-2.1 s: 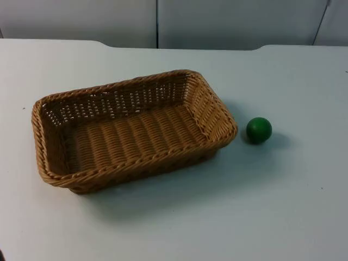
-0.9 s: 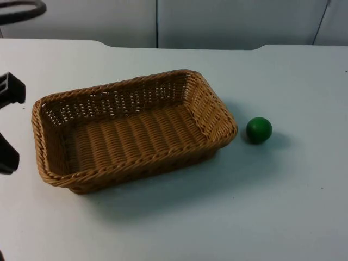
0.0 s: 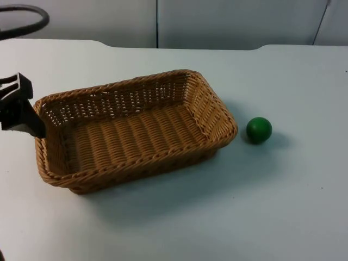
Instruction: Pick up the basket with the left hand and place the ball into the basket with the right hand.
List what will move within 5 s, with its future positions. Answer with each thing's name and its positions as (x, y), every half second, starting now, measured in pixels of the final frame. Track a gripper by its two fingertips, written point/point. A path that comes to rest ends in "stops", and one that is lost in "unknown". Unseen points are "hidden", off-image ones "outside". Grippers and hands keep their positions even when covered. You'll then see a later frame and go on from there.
brown wicker basket: (133, 130) (133, 130) (133, 130) (131, 132) (133, 118) (133, 100) (136, 94) (139, 103) (140, 105) (142, 106) (139, 110)
left gripper: (43, 136)/(0, 160) (46, 157)/(0, 177) (63, 136)/(10, 159) (56, 156)/(41, 159) (60, 146)/(47, 152) (54, 130)/(41, 137) (52, 124)/(38, 131) (55, 129)/(40, 135) (56, 130)/(41, 136) (57, 131)/(42, 137) (54, 133)/(40, 138)
right gripper: outside outside outside outside outside outside outside outside outside (291, 102)/(326, 101) (259, 107)/(297, 102)

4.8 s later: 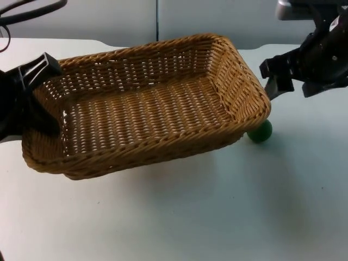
brown wicker basket: (142, 106) (134, 116) (126, 121) (129, 117) (132, 112) (135, 108) (134, 108) (134, 108) (137, 113) (140, 119) (144, 132)
green ball: (259, 130) (259, 130) (259, 130) (233, 92) (207, 54) (182, 16) (152, 84) (149, 102) (165, 121) (181, 140) (200, 162)
left gripper: (58, 132)/(43, 138) (49, 133)/(35, 138) (43, 133)/(29, 138) (46, 132)/(32, 137) (49, 131)/(34, 136) (52, 129)/(37, 135) (51, 129)/(36, 135) (51, 129)/(36, 135) (55, 130)/(41, 134) (60, 130)/(46, 134) (68, 138)/(53, 140)
right gripper: (267, 100)/(306, 96) (246, 118)/(283, 111) (241, 127)/(276, 120) (216, 92)/(247, 86) (190, 57)/(219, 53) (165, 22)/(190, 20) (136, 94)/(165, 84) (134, 112)/(160, 102) outside outside outside

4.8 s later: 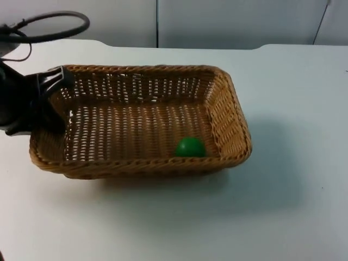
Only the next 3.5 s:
brown wicker basket: (141, 122) (149, 148) (150, 153) stops
green ball: (190, 152) (215, 178) (220, 184) stops
left gripper: (63, 130)/(49, 134) (74, 149)/(60, 150) (61, 132)/(49, 135) (42, 107)/(32, 111) outside outside outside outside

